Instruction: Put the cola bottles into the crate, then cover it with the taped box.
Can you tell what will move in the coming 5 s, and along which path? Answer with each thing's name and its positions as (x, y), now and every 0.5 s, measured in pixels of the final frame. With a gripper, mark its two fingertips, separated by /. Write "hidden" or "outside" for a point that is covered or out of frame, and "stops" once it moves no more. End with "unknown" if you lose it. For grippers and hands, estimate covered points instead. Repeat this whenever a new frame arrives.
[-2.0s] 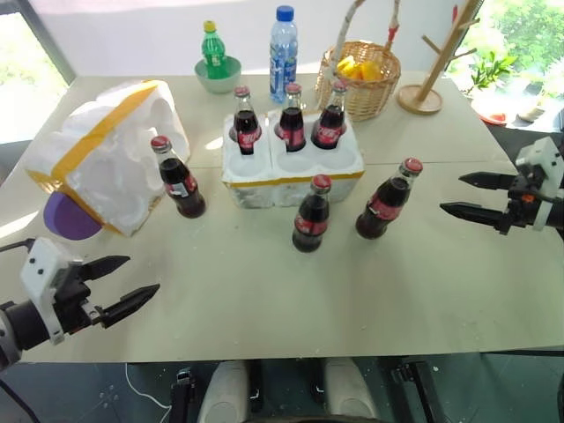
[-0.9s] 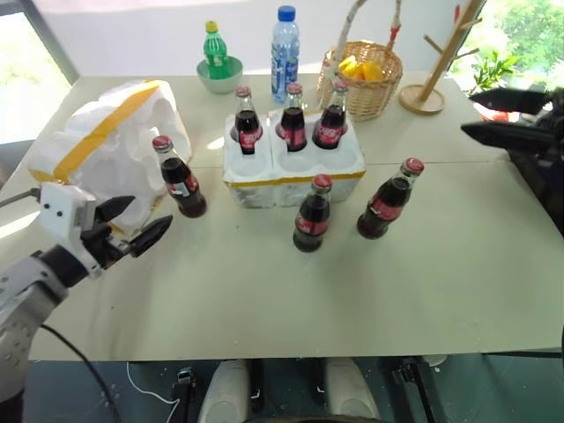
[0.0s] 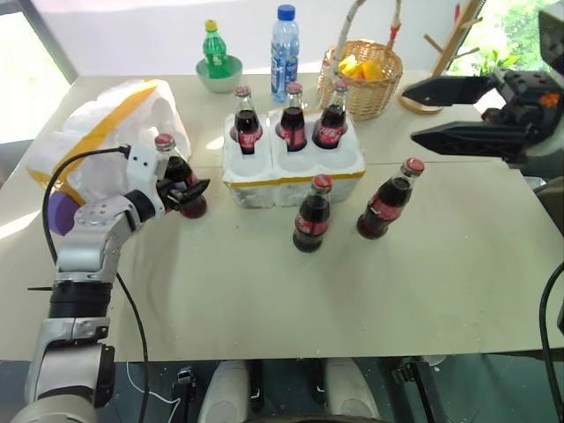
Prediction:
glass cola bottle: (182, 178) (191, 154) (284, 97) (311, 132) (309, 146) (319, 147) (317, 147) (313, 147) stops
glass cola bottle: (312, 216) (322, 215) (322, 215) (322, 215) (324, 215) (332, 214) (330, 214) (308, 190) (267, 127) (262, 142) (261, 147)
glass cola bottle: (388, 201) (398, 203) (400, 203) (400, 203) (400, 202) (408, 204) (406, 204) (404, 203) stops
white foam box with yellow tape: (114, 156) (121, 152) (125, 150) (122, 150) (124, 150) (138, 146) (137, 147) (131, 148) stops
left gripper: (176, 171)/(210, 181) (210, 155)/(229, 173) (302, 105)/(319, 115) (318, 134)/(332, 152) (305, 122)/(314, 161) (303, 181)/(302, 219) (340, 199)/(338, 237) (316, 183)/(320, 209) (277, 128)/(287, 151) (275, 139)/(283, 163) (267, 148)/(274, 177)
right gripper: (402, 93)/(411, 137) (397, 101)/(398, 143) (406, 106)/(399, 149) (412, 115)/(401, 156) (413, 118)/(402, 157) (413, 139)/(407, 182) (435, 166)/(431, 214) (439, 178)/(430, 221) (434, 174)/(424, 215) (423, 174)/(412, 210) (414, 179)/(399, 208)

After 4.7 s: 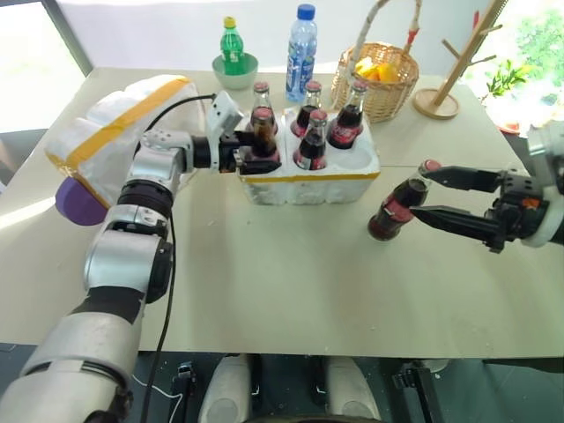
glass cola bottle: (312, 147) (311, 148) (310, 148) (307, 148) (302, 147) (301, 147) (300, 147) (300, 147) (303, 147) stops
glass cola bottle: (262, 146) (261, 147) (260, 148) (257, 149) (253, 149) (252, 149) (250, 149) (251, 149) (253, 149) stops
glass cola bottle: (403, 202) (403, 199) (403, 197) (408, 154) (385, 109) (345, 140) (348, 146) (345, 145) (348, 146) stops
white foam box with yellow tape: (129, 148) (128, 150) (126, 151) (123, 153) (118, 155) (117, 155) (116, 155) (122, 145) (149, 96) (177, 46) (238, 40)
left gripper: (275, 139)/(282, 165) (262, 154)/(269, 186) (249, 169)/(256, 207) (240, 171)/(249, 211) (235, 164)/(245, 203) (201, 151)/(217, 191) (95, 160)/(123, 194) (30, 188)/(60, 212) (72, 137)/(92, 156) (115, 86)/(124, 101) (161, 60)/(168, 79)
right gripper: (421, 174)/(409, 209) (410, 183)/(393, 207) (398, 191)/(377, 205) (390, 159)/(369, 168) (365, 120)/(346, 131) (363, 121)/(341, 141) (399, 97)/(381, 131) (388, 106)/(389, 153) (403, 109)/(400, 153) (419, 112)/(411, 153) (427, 120)/(415, 158)

